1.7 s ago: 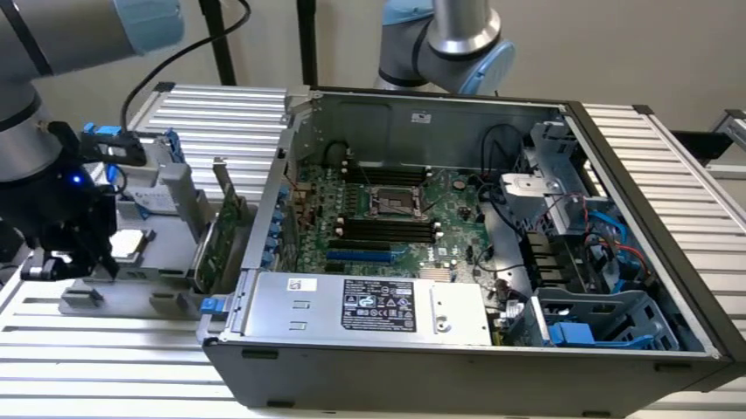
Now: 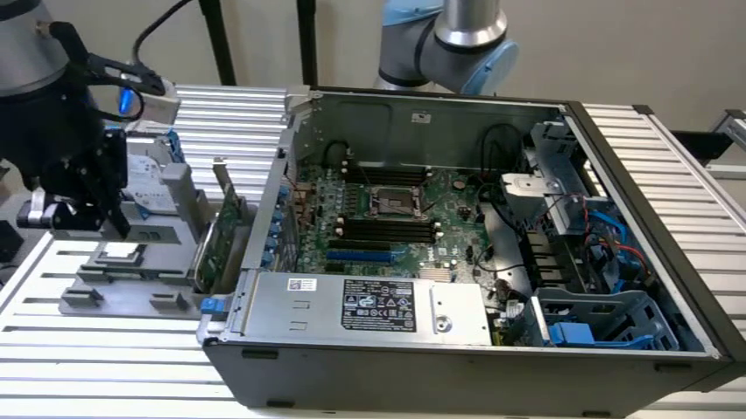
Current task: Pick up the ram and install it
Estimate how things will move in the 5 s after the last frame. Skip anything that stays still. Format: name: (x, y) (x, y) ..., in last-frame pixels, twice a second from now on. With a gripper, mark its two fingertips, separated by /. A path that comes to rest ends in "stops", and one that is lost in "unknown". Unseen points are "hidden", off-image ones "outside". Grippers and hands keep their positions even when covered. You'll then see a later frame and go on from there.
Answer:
green RAM module: (115, 234) (133, 226) (150, 218) (168, 210) (185, 202) (206, 199) (230, 198) (254, 198) (278, 199) (303, 199) (328, 200)
gripper: (117, 235)/(117, 235) (131, 222)/(131, 222) (146, 207)/(146, 207) (166, 200)/(166, 200) (189, 198)/(189, 198) (213, 198)/(213, 198) (237, 198)/(237, 198) (261, 198)/(261, 198) (285, 198)/(285, 198) (309, 199)/(309, 199) (332, 199)/(332, 199)

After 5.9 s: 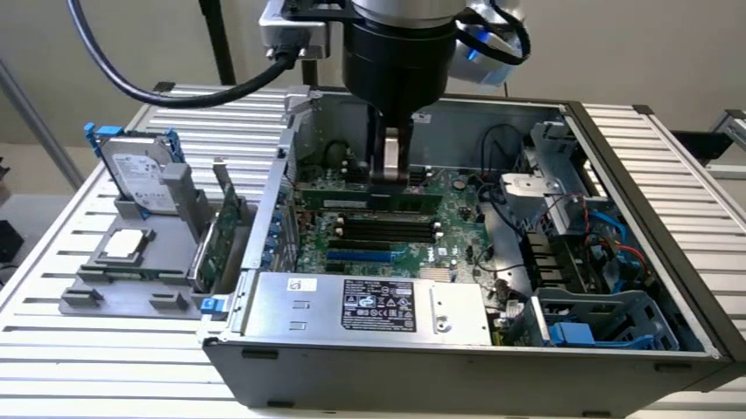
green RAM module: (372, 201) (386, 197) (392, 190) (392, 181) (391, 175) stops
gripper: (375, 201)/(375, 201) (392, 199)/(392, 199) (397, 192)/(397, 192) (397, 184)/(397, 184) (395, 176)/(395, 176) stops

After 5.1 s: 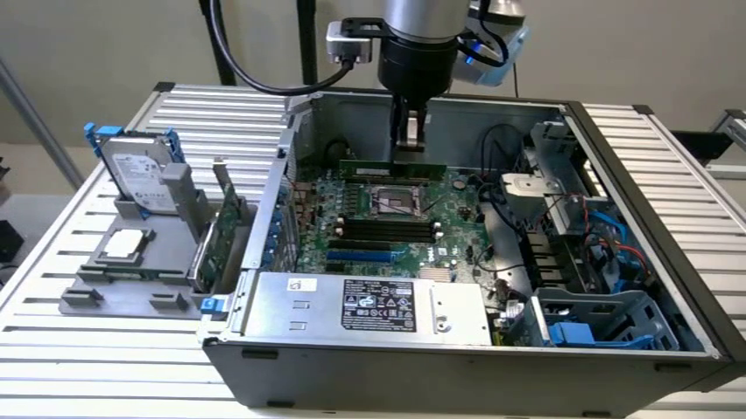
green RAM module: (393, 171) (393, 173) (393, 177) (394, 183) (395, 189) (394, 194) (394, 198) (394, 203) (393, 207) (392, 212) (391, 217)
gripper: (397, 171)/(397, 171) (397, 172)/(397, 172) (396, 177)/(396, 177) (398, 183)/(398, 183) (400, 188)/(400, 188) (399, 193)/(399, 193) (399, 198)/(399, 198) (398, 203)/(398, 203) (397, 208)/(397, 208) (397, 212)/(397, 212) (396, 217)/(396, 217)

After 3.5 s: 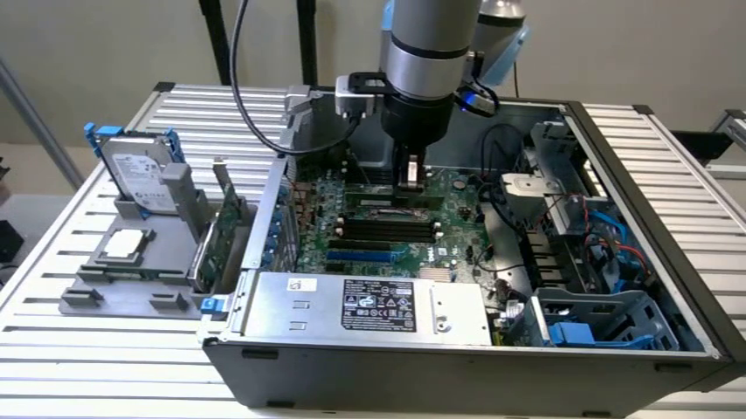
green RAM module: (394, 203) (393, 207) (392, 212) (391, 217) (390, 222) (390, 224) stops
gripper: (398, 203)/(398, 203) (397, 208)/(397, 208) (397, 212)/(397, 212) (396, 217)/(396, 217) (395, 222)/(395, 222) (394, 225)/(394, 225) stops

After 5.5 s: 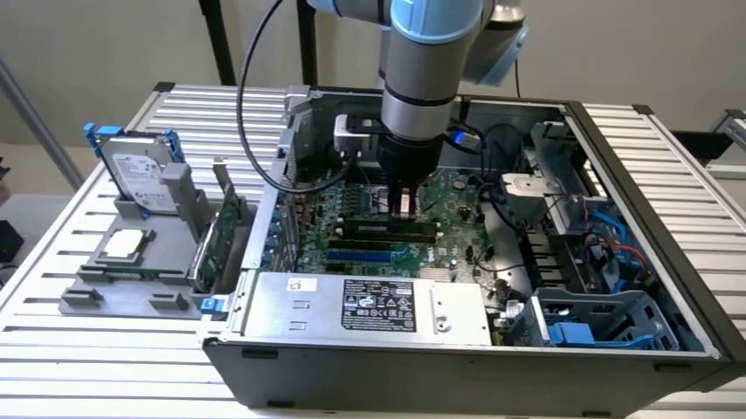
gripper: (394, 229)/(394, 229) (393, 230)/(393, 230) (394, 203)/(396, 247) (394, 198)/(396, 242) (394, 190)/(395, 234) (393, 217)/(393, 217) stops

